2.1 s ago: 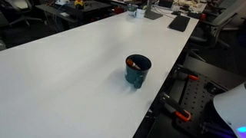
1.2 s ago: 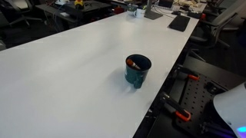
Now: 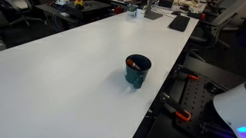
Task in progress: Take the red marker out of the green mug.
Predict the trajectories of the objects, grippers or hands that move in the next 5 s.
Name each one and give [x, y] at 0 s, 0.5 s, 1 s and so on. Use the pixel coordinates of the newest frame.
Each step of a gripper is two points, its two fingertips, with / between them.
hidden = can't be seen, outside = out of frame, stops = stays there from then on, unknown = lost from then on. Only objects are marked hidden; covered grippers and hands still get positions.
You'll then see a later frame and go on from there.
gripper: outside [129, 29]/[140, 34] [120, 38]/[131, 44] [115, 39]/[125, 47] [112, 41]/[121, 51] [115, 42]/[124, 52] [113, 41]/[123, 51] [115, 48]/[126, 61] [120, 54]/[130, 69] [115, 48]/[121, 63] [117, 51]/[123, 65]

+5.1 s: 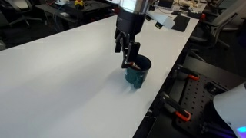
gripper: [117, 52]/[124, 66] [121, 58]/[128, 72] [123, 61]/[133, 75] [125, 59]/[135, 73] [125, 55]/[136, 70] [127, 54]/[137, 68] [131, 57]/[140, 70] [132, 60]/[140, 71] [133, 61]/[141, 72] [131, 60]/[139, 72] [129, 60]/[138, 71]

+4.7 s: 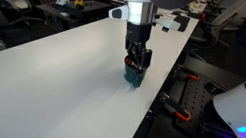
red marker: [135, 66] [134, 66] [134, 66] [133, 66] [132, 66] [132, 66] [131, 66] [131, 66] [132, 66] [133, 64] [134, 57]
green mug: [136, 69] [135, 69] [135, 69] [134, 69] [132, 68] [132, 68] [131, 68] [131, 68] [133, 69] stops
gripper: [130, 60]/[139, 71] [129, 60]/[138, 71] [127, 61]/[137, 72] [127, 62]/[137, 72] [126, 61]/[138, 73] [126, 61]/[138, 72] [124, 59]/[137, 70] [124, 60]/[132, 68] [125, 63]/[128, 65] [126, 63]/[128, 65] [129, 51]/[131, 53]

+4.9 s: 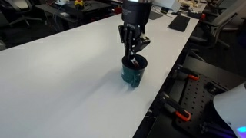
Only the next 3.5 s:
red marker: [133, 61] [137, 46] [144, 27] [155, 25] [160, 38] [165, 49] [167, 50] [168, 52]
gripper: [127, 56]/[129, 58] [133, 35]/[135, 37] [141, 13]/[143, 15] [154, 13]/[155, 14] [161, 26]/[162, 27] [164, 41]/[165, 42] [164, 47]/[165, 48] [160, 46]/[161, 47]

